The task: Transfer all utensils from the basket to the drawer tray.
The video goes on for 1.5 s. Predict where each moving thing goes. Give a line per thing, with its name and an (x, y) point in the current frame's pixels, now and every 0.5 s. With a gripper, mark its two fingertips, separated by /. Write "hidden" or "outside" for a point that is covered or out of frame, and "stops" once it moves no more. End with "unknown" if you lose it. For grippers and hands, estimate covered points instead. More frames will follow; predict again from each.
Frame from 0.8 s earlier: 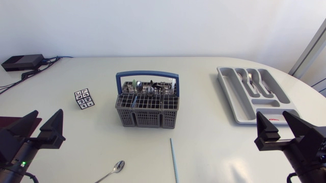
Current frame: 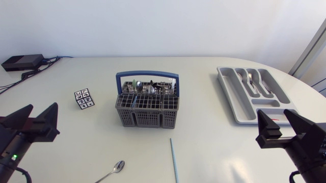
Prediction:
robot's left gripper: (32, 105)/(59, 103) (50, 91)/(76, 92) (82, 104)/(101, 116) (102, 133)/(113, 151)
robot's right gripper: (256, 111)/(284, 112) (245, 90)/(273, 88) (204, 110)/(226, 110) (183, 139)/(205, 135)

